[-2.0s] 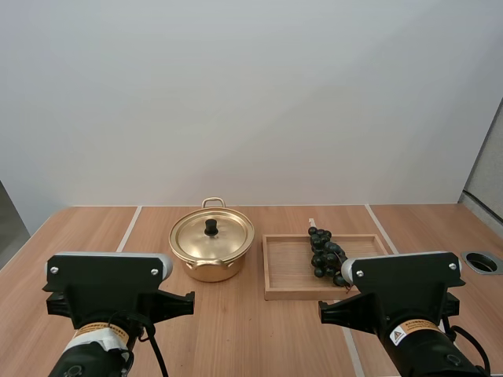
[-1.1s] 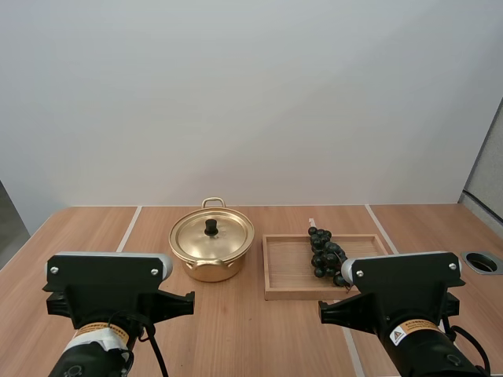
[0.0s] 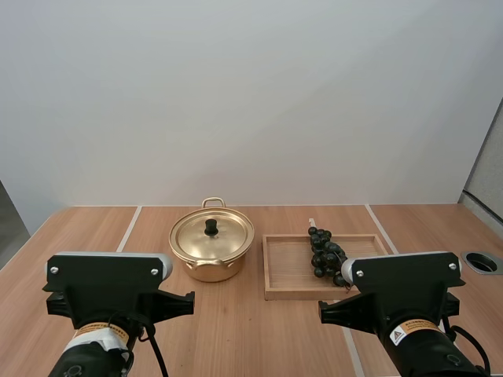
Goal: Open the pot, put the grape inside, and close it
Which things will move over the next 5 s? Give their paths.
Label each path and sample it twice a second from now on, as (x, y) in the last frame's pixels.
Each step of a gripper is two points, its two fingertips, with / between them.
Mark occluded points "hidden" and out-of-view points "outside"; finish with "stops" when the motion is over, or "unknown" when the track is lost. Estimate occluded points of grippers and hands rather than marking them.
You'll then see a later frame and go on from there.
robot's left gripper: (142, 270)/(142, 270) (142, 270)/(142, 270) (142, 270)/(142, 270) (142, 270)/(142, 270) (142, 270)/(142, 270) (131, 205)/(131, 205) (80, 74)/(80, 74) (146, 45)/(146, 45) (188, 106)/(188, 106) (185, 137)/(185, 137) (159, 124)/(187, 137)
robot's right gripper: (367, 281)/(367, 281) (367, 281)/(367, 281) (367, 281)/(367, 281) (367, 281)/(367, 281) (367, 281)/(367, 281) (382, 224)/(382, 224) (415, 97)/(415, 97) (394, 62)/(394, 62) (364, 116)/(364, 116) (355, 137)/(355, 137) (339, 129)/(370, 125)

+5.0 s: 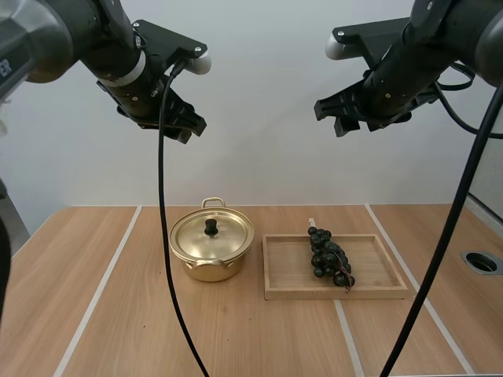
gold pot lid with black knob: (211, 234) (211, 234) (211, 234) (211, 234) (211, 234) (211, 234) (211, 234) (211, 232) (209, 189) (202, 117) (197, 91)
robot's left gripper: (159, 124)/(187, 137) (181, 130)/(215, 146) (202, 186)/(230, 199) (205, 209)/(231, 220) (198, 214)/(223, 227) (201, 218)/(226, 229) (202, 221)/(226, 231) (210, 225)/(220, 229) (208, 178)/(218, 182) (197, 103)/(210, 109) (185, 58)/(200, 67)
robot's right gripper: (339, 129)/(370, 125) (333, 137)/(375, 128) (332, 144)/(374, 136) (332, 144)/(374, 136) (329, 144)/(370, 135) (326, 143)/(367, 135) (326, 143)/(367, 135) (325, 143)/(367, 135) (324, 160)/(363, 153) (320, 235)/(357, 231) (318, 250)/(353, 246)

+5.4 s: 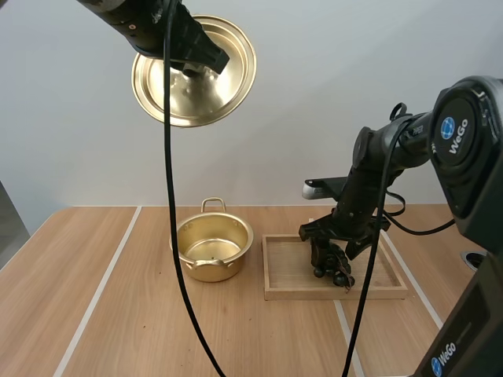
gold pot lid with black knob: (193, 71) (195, 71) (195, 71) (193, 63) (186, 26) (181, 2) stops
bunch of dark grapes: (330, 258) (330, 258) (329, 258) (326, 250) (315, 210) (279, 189) (230, 212) (227, 224) (211, 227) (209, 237) (210, 241)
robot's left gripper: (185, 55)/(201, 63) (186, 55)/(202, 63) (186, 55)/(202, 63) (186, 55)/(202, 63) (182, 30)/(198, 39) outside outside outside outside outside outside
robot's right gripper: (316, 261)/(350, 256) (315, 272)/(348, 268) (320, 278)/(341, 277) (319, 276)/(339, 275) (317, 224)/(337, 221) (277, 186)/(296, 182) (225, 223)/(242, 216) (226, 236)/(242, 228) (210, 235)/(225, 226) (209, 253)/(224, 244) (211, 262)/(226, 253)

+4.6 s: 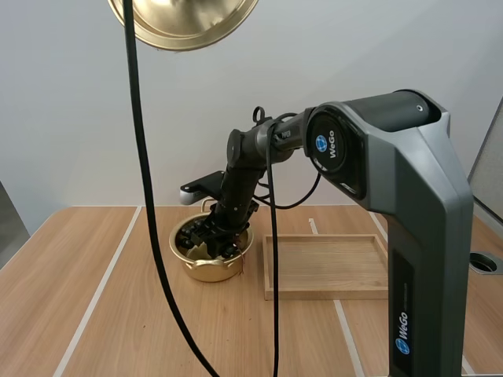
gold pot lid with black knob: (183, 0) (183, 0) (183, 0) (183, 0) (183, 0) (182, 0) (183, 0) (200, 55) (208, 135) (210, 178) (211, 207)
robot's left gripper: outside outside outside outside outside outside outside (187, 13)/(205, 20) (201, 127)/(215, 131) (208, 169)/(220, 173) (208, 196)/(219, 200)
robot's right gripper: (210, 255)/(225, 246) (211, 264)/(226, 255) (210, 263)/(225, 255) (200, 265)/(226, 251) (192, 227)/(219, 214) (199, 190)/(228, 174) (276, 171)/(308, 159) (363, 152)/(404, 142) (396, 137)/(399, 136) stops

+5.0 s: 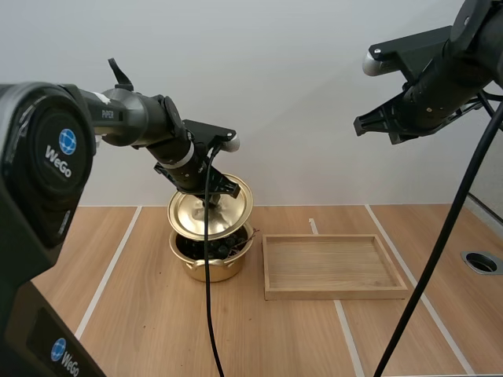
gold pot lid with black knob: (211, 207) (210, 216) (211, 231) stops
robot's left gripper: (208, 196)/(219, 200) (208, 205)/(219, 209) (209, 220)/(220, 223) (209, 224)/(220, 228) (209, 225)/(220, 228) (206, 225)/(224, 231) (202, 212)/(230, 222) (193, 125)/(225, 138) (183, 79)/(185, 80) (173, 72)/(173, 72) (143, 80)/(143, 80)
robot's right gripper: (397, 136)/(397, 136) (396, 136)/(396, 136) (392, 136)/(392, 136) (391, 136)/(391, 136) (391, 136)/(391, 136) (391, 136)/(391, 136) (391, 137)/(391, 137) (389, 139)/(390, 139) (382, 138)/(382, 138) (351, 122)/(351, 122) (327, 116)/(327, 116)

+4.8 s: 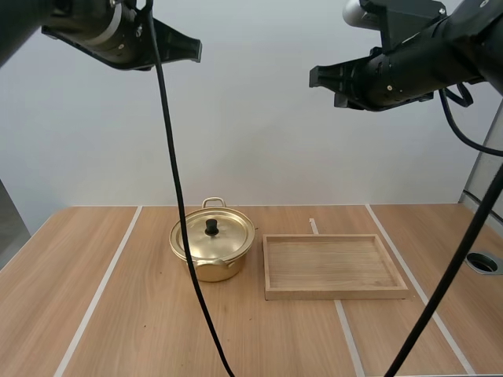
robot's left gripper: (148, 57)/(148, 57) (135, 114)/(135, 114) (116, 190)/(116, 190) (121, 235)/(121, 235) (132, 259)/(132, 259) (134, 266)/(134, 266) (135, 266)/(135, 266) (148, 269)/(148, 269) (138, 266)/(138, 266) stops
robot's right gripper: (340, 98)/(340, 98) (323, 146)/(323, 146) (330, 184)/(330, 184) (343, 223)/(343, 223) (348, 249)/(348, 249) (350, 252)/(350, 252) (350, 257)/(350, 257) (354, 263)/(354, 263) (366, 268)/(366, 268) (362, 279)/(362, 279) (362, 280)/(362, 280)

